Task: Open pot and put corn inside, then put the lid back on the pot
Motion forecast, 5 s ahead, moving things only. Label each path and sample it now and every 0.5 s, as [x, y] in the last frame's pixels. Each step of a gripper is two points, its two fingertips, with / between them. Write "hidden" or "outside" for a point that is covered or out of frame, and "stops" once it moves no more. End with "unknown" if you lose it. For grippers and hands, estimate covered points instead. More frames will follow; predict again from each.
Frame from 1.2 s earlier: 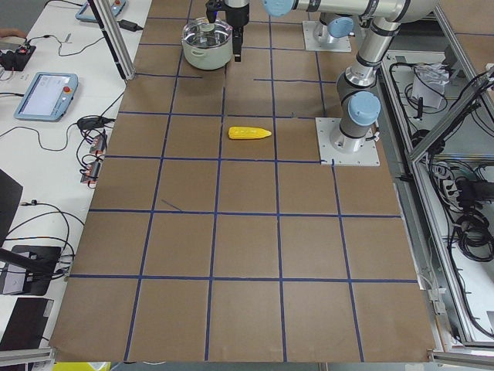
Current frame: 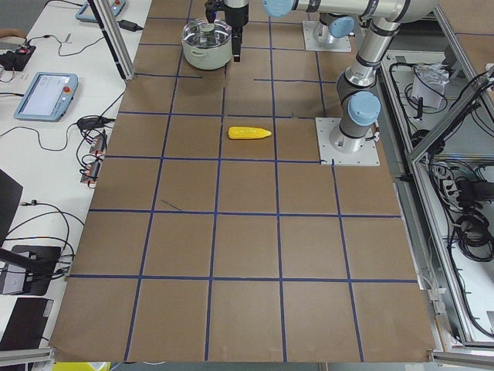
robot's left gripper: [237, 62]/[238, 46] [237, 62]/[238, 46] [237, 62]/[238, 46] [237, 62]/[238, 47] [237, 62]/[238, 46] [237, 62]/[238, 46] [237, 62]/[238, 46] [237, 68]/[239, 53] [232, 104]/[235, 88] [235, 123]/[237, 108] [237, 136]/[239, 121]
robot's right gripper: outside [202, 21]/[201, 10] [204, 31]/[203, 21] [205, 30]/[204, 21] [207, 30]/[206, 22] [207, 31]/[207, 24] [209, 24]/[209, 18] outside outside stops

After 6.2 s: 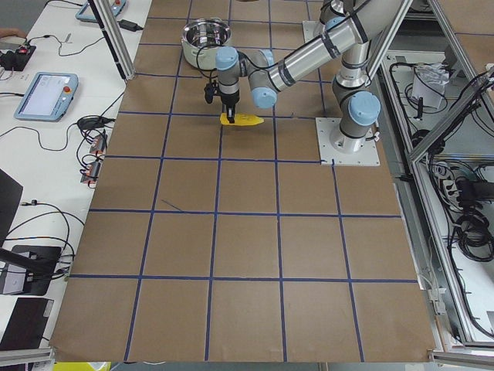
yellow corn cob: [242, 120] [230, 90] [219, 59] [211, 42] [206, 36] [204, 33] [206, 39] stops
robot's left gripper: [232, 122]/[232, 118] [218, 80]/[218, 76] [207, 53]/[208, 49] [201, 42]/[202, 38] [198, 39]/[198, 36] [193, 34]/[194, 30] [199, 42]/[201, 30] [208, 53]/[210, 39] [222, 70]/[224, 54] [236, 75]/[236, 59] [234, 69]/[235, 53]
robot's right gripper: outside outside outside outside outside outside outside outside outside outside [214, 9]/[212, 3]

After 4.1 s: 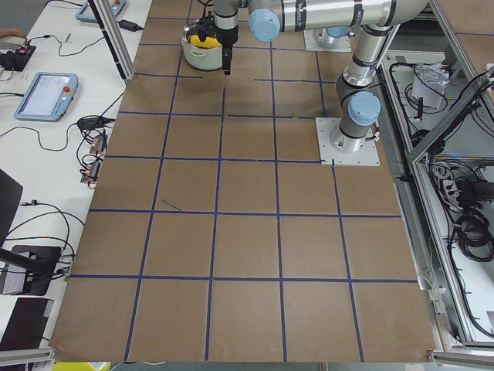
glass pot lid: hidden hidden [210, 17] [206, 21] [205, 23] [204, 25] [205, 28] stops
robot's left gripper: [228, 74]/[229, 58] [235, 73]/[236, 57] [234, 68]/[234, 51] [232, 64]/[234, 47] [232, 62]/[233, 47] [232, 55]/[233, 40] [232, 53]/[233, 38] [229, 54]/[230, 39] [224, 55]/[226, 40] stops
robot's right gripper: outside outside [210, 12]/[209, 6] [208, 15]/[207, 9] [206, 18]/[205, 12] [205, 21]/[204, 15] [206, 25]/[205, 19] stops

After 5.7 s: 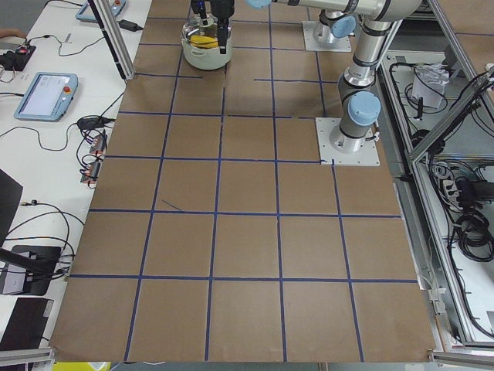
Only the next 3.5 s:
robot's right gripper: [207, 26]/[206, 20] [207, 26]/[206, 20] [207, 28]/[206, 22] [207, 28]/[206, 22] [206, 28]/[205, 22] [204, 29]/[203, 21] [204, 25]/[203, 14] [221, 3]/outside

